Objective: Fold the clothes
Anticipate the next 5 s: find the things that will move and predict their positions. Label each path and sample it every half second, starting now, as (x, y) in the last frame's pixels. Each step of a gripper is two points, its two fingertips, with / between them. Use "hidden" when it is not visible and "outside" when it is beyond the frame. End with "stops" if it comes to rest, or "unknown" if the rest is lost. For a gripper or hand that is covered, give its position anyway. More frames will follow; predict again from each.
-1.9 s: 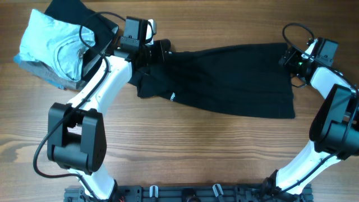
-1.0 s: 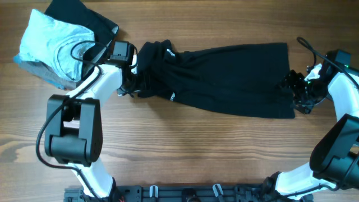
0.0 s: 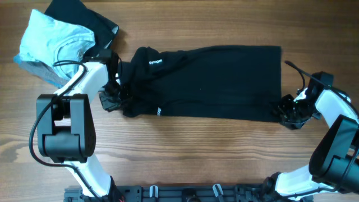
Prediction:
black shirt with white logo: (204, 84) (205, 91) (202, 97) (202, 97) (202, 97) (202, 97) (202, 97) (202, 97) (202, 97) (200, 100) (196, 104)
robot's left gripper: (126, 110)/(126, 110) (124, 114)/(125, 114) (118, 123)/(128, 120) (124, 76)/(135, 72) (147, 77)/(160, 76) (152, 79)/(154, 79) (155, 77)/(155, 77) (153, 69)/(153, 69) (153, 69)/(153, 69) (138, 67)/(138, 67) (134, 78)/(134, 78)
robot's right gripper: (271, 111)/(279, 121) (277, 129)/(277, 129) (280, 119)/(293, 132) (291, 65)/(301, 75) (280, 48)/(295, 57) (274, 57)/(288, 67) (280, 51)/(295, 62) (276, 58)/(286, 65) (274, 64)/(274, 64) (283, 76)/(283, 76) (282, 94)/(283, 94)

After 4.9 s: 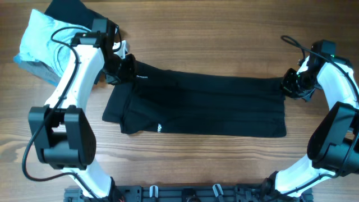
black shirt with white logo: (197, 103) (194, 107) (193, 108) (193, 108) (192, 108) (196, 107) (190, 105) (180, 105) (180, 105) (182, 106) (187, 108)
robot's left gripper: (136, 79)/(136, 79) (127, 82)/(127, 82) (124, 95)/(124, 95) (115, 99)/(129, 95) (119, 103)/(129, 100) (119, 102)/(129, 99) (117, 101)/(128, 98) (113, 100)/(132, 95) (115, 98)/(138, 92) (140, 102)/(157, 102) (149, 111)/(149, 111)
robot's right gripper: (283, 93)/(283, 93) (280, 99)/(281, 100) (280, 104)/(289, 109) (268, 104)/(291, 117) (263, 115)/(270, 121) (276, 109)/(277, 109) (252, 93)/(252, 94) (196, 103)/(207, 103) (222, 95)/(235, 98) (226, 95)/(241, 98) (231, 104)/(236, 105)

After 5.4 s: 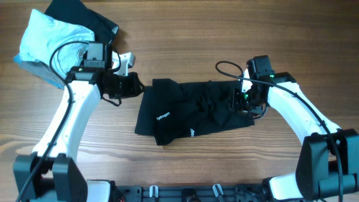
black shirt with white logo: (191, 109) (191, 109) (197, 112) (187, 110) (176, 107) (198, 111) (201, 110) (202, 109) (210, 109) stops
robot's left gripper: (141, 89)/(145, 88) (141, 108)/(162, 105) (163, 109)/(171, 109) (145, 119)/(145, 119) (158, 95)/(158, 95) (202, 98)/(208, 98) (178, 102)/(205, 99) (159, 87)/(177, 84) (159, 102)/(180, 101) (174, 103)/(176, 103) (162, 100)/(168, 99)
robot's right gripper: (227, 107)/(239, 110) (230, 98)/(244, 101) (232, 96)/(247, 99) (232, 96)/(247, 99) (232, 96)/(247, 99) (232, 96)/(247, 99) (230, 98)/(245, 101) (208, 115)/(218, 114) (240, 118)/(253, 123) (236, 104)/(237, 104) (212, 118)/(212, 118)

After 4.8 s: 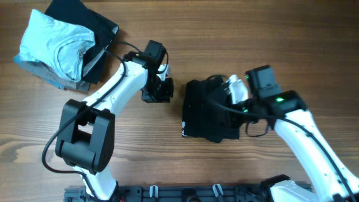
black shirt with white logo: (212, 110) (212, 110) (213, 111) (212, 113) (199, 93) (196, 88) (195, 87) (196, 87) (196, 87) (181, 85) (167, 83)
robot's left gripper: (169, 101)/(169, 101) (160, 104)/(182, 101) (183, 109)/(194, 110) (192, 126)/(193, 126) (177, 89)/(180, 89) (152, 93)/(178, 90) (158, 102)/(181, 92) (179, 106)/(194, 91) (191, 99)/(192, 98) (163, 97)/(165, 95) (149, 96)/(162, 81)
robot's right gripper: (218, 116)/(218, 116) (226, 111)/(226, 111) (226, 112)/(226, 112) (233, 109)/(233, 109) (227, 98)/(227, 98) (200, 89)/(201, 89) (197, 91)/(198, 91) (197, 91)/(198, 91) (197, 92)/(197, 92) (201, 90)/(201, 91) (202, 87)/(203, 87)

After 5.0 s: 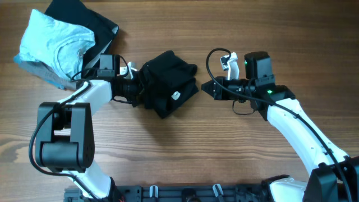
black shirt with white logo: (167, 83) (170, 81) (172, 79) (172, 78) (164, 82) (117, 38) (72, 35) (59, 40) stops
robot's left gripper: (149, 96)/(162, 81) (155, 89)/(169, 74) (156, 89)/(172, 75) (162, 83)/(172, 73) (164, 84)/(166, 83) (111, 35)/(112, 33) (49, 36)/(58, 20) (36, 79)/(41, 54) (17, 68)/(32, 46) (76, 68)/(112, 67) (68, 79)/(106, 75)
robot's right gripper: (202, 87)/(203, 87) (205, 83)/(206, 83) (187, 83)/(188, 83) (186, 85)/(186, 85) (196, 81)/(196, 81) (217, 69)/(217, 69) (238, 88)/(239, 88) (238, 92)/(238, 92) (240, 89)/(240, 89) (252, 73)/(284, 65) (252, 81)/(283, 75)

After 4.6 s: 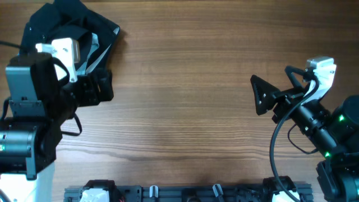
robot's left gripper: (72, 75)/(110, 72) (68, 79)/(106, 75) (68, 80)/(106, 75) (68, 80)/(106, 75) (68, 80)/(106, 75) (68, 80)/(106, 75) (68, 80)/(106, 75) (68, 80)/(106, 75) (71, 75)/(109, 72) (75, 77)/(111, 75) (86, 101)/(117, 99)
robot's right gripper: (253, 77)/(285, 68) (252, 80)/(282, 76) (255, 97)/(273, 115) (244, 89)/(275, 75) (228, 130)/(253, 104) (220, 135)/(242, 110) (216, 138)/(235, 112) stops

